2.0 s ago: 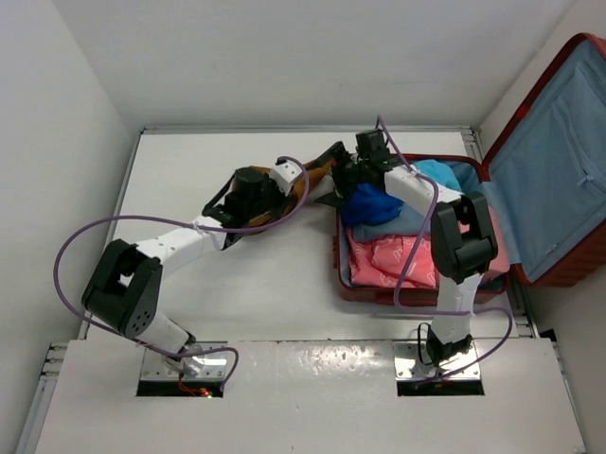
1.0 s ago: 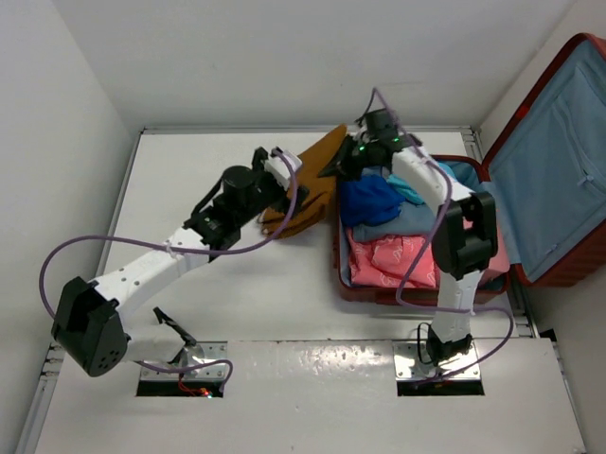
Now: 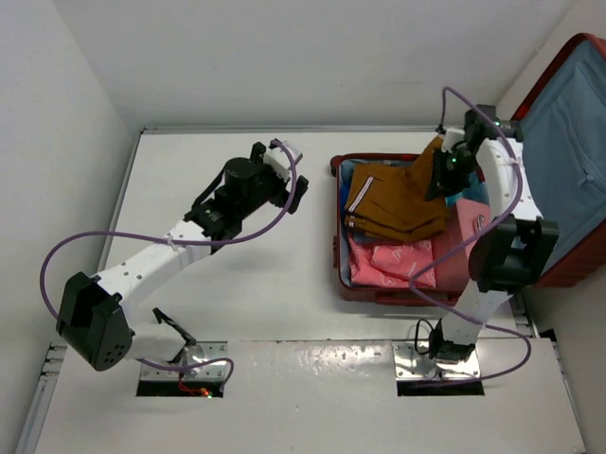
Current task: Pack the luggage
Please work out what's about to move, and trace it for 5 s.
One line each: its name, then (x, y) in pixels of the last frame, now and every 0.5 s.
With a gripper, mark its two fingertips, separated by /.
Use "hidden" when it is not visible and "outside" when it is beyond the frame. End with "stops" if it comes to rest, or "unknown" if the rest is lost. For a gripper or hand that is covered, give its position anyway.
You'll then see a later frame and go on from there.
brown folded garment: (398, 198) (377, 206) (377, 197) (376, 201) (377, 204) stops
robot's left gripper: (278, 162)/(305, 185) (273, 169)/(301, 190) (270, 169)/(298, 189) (296, 134)/(325, 152) (358, 149)/(374, 159) (357, 174)/(365, 179) (348, 171)/(368, 186) (368, 175)/(387, 197) (364, 167)/(385, 190) (355, 164)/(377, 186) (334, 148)/(359, 168)
robot's right gripper: (428, 198)/(430, 198) (361, 214)/(388, 205) (372, 210)/(375, 211) (375, 228)/(376, 228) (378, 230)/(381, 230) (399, 173)/(415, 170) (470, 126)/(514, 123) (534, 116)/(589, 111) outside outside (599, 100)/(600, 99)

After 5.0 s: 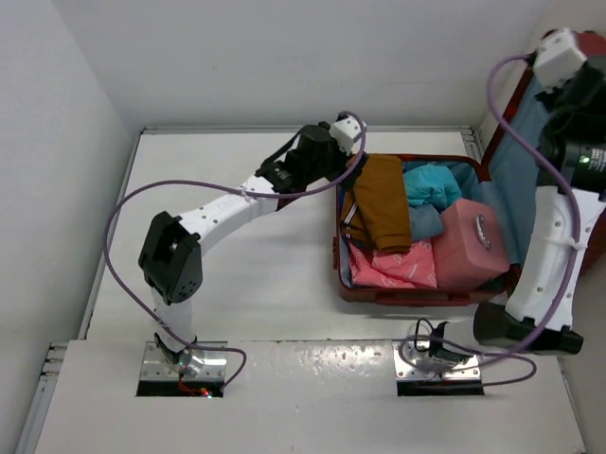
red hard-shell suitcase: (478, 196) (430, 204) (424, 214) (424, 214) (424, 214) (375, 211) (273, 192) (260, 186) (256, 184) stops
robot's left gripper: (334, 148)/(359, 168) (253, 121)/(287, 129) (241, 138)/(275, 144) (259, 151)/(291, 159) (258, 154)/(290, 160) (224, 164)/(254, 160) (172, 147)/(204, 139) (204, 151)/(230, 162) (244, 167)/(269, 187) (246, 164)/(274, 182) (220, 163)/(252, 171)
robot's right gripper: (598, 100)/(600, 99) (349, 157)/(371, 127) (445, 143)/(473, 134) (559, 172)/(597, 174) (530, 212)/(559, 212) (472, 224)/(495, 220) (323, 250)/(335, 234) (340, 236)/(349, 229) (345, 256)/(356, 249) (333, 238)/(342, 233) (326, 234)/(333, 230)

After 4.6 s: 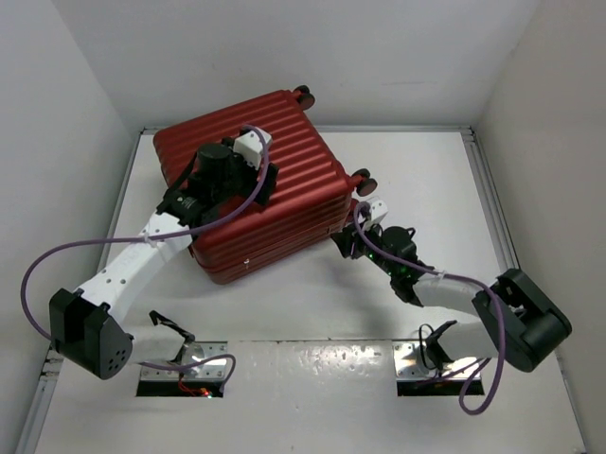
robot's left gripper: (246, 163)/(274, 181) (211, 162)/(245, 167) (167, 196)/(199, 187) (167, 204)/(193, 188) (152, 266)/(175, 242) (160, 261)/(182, 238) (161, 260)/(182, 237) (160, 252)/(182, 230) (166, 239)/(186, 219) (167, 239)/(186, 220) (162, 230)/(184, 212)
robot's right gripper: (333, 234)/(342, 229) (324, 235)/(331, 231) (329, 228)/(332, 227) (329, 227)/(329, 227) (328, 228)/(328, 228) (332, 231)/(332, 231) (329, 233)/(337, 228) (328, 235)/(337, 229) (326, 238)/(339, 229) (327, 241)/(341, 232) (322, 246)/(338, 234)

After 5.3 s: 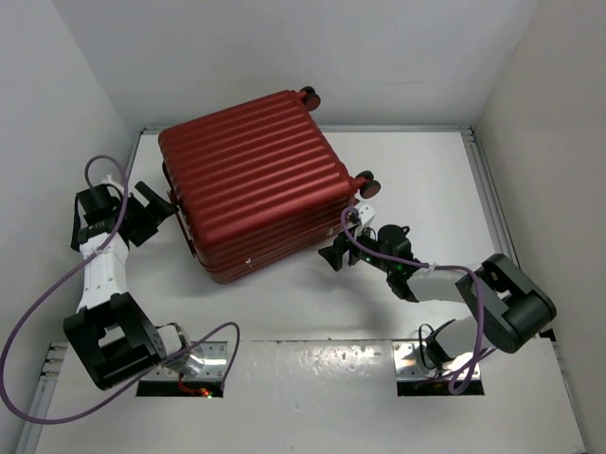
red hard-shell suitcase: (259, 184) (259, 184) (259, 184) (259, 184) (259, 184) (259, 184) (259, 184) (259, 184) (257, 181) (254, 170) (254, 162)
robot's left gripper: (156, 227)/(175, 207) (162, 235)/(178, 218) (173, 234)/(187, 222) (173, 233)/(186, 222) (174, 233)/(186, 222) (180, 228)/(186, 224) (182, 227)/(184, 225) (180, 228)/(182, 227) (179, 226)/(182, 225) (179, 214)/(181, 212) (181, 195)/(183, 194)
robot's right gripper: (320, 249)/(338, 235) (322, 246)/(338, 233) (329, 244)/(346, 232) (330, 239)/(345, 228) (328, 229)/(335, 225) (329, 229)/(329, 229) (334, 229)/(334, 229) (348, 224)/(348, 224) (358, 212)/(358, 212) (355, 193)/(355, 193) (348, 166)/(348, 166)

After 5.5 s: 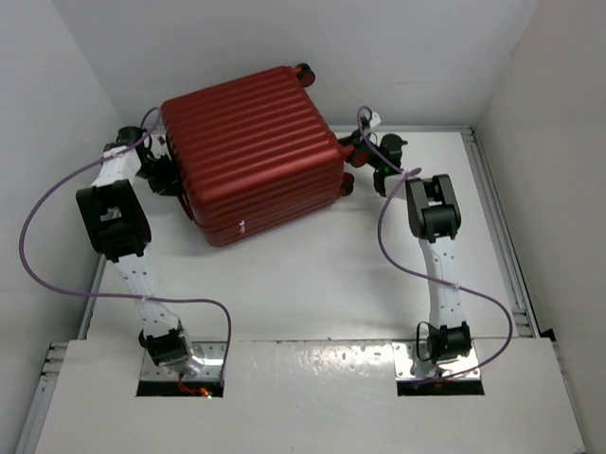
red hard-shell suitcase: (254, 154) (254, 154) (254, 154) (254, 154) (254, 154) (254, 154) (254, 154) (254, 154) (254, 163) (255, 174) (256, 181)
robot's left gripper: (181, 195)/(184, 194) (184, 194)/(186, 193) (170, 194)/(186, 188) (160, 191)/(184, 181) (146, 73)/(181, 80) (199, 115)/(225, 127) (201, 118)/(227, 131) (199, 128)/(225, 140) (190, 124)/(219, 138) (172, 137)/(205, 142) (136, 192)/(142, 192)
robot's right gripper: (335, 141)/(335, 141) (324, 125)/(324, 125) (346, 139)/(360, 135) (353, 151)/(369, 146) (389, 153)/(407, 144) (374, 143)/(383, 112) (356, 171)/(352, 141) (346, 169)/(341, 149) (345, 209)/(341, 190) (317, 229)/(324, 218) (320, 228)/(325, 217)

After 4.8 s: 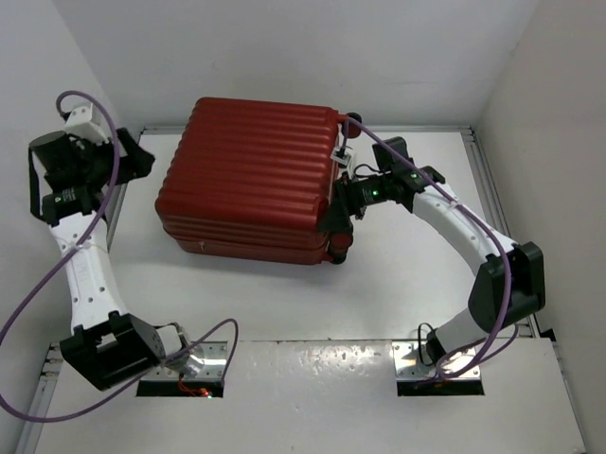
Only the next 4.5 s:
red hard-shell suitcase: (256, 181) (256, 181) (258, 179) (278, 169) (291, 159) stops
robot's left gripper: (125, 161)/(152, 156) (142, 216)/(148, 217) (168, 234)/(169, 234) (198, 200)/(198, 200) (216, 168)/(217, 168) (190, 144)/(220, 155) (217, 200)/(243, 209) (232, 226)/(263, 227) (238, 232)/(268, 227) (238, 223)/(270, 220)
robot's right gripper: (317, 228)/(324, 219) (323, 236)/(327, 221) (328, 257)/(332, 240) (319, 265)/(321, 248) (265, 260)/(266, 241) (307, 248)/(317, 224) (321, 242)/(336, 226) (357, 195)/(385, 189) (356, 216)/(380, 211) (350, 224)/(372, 218)

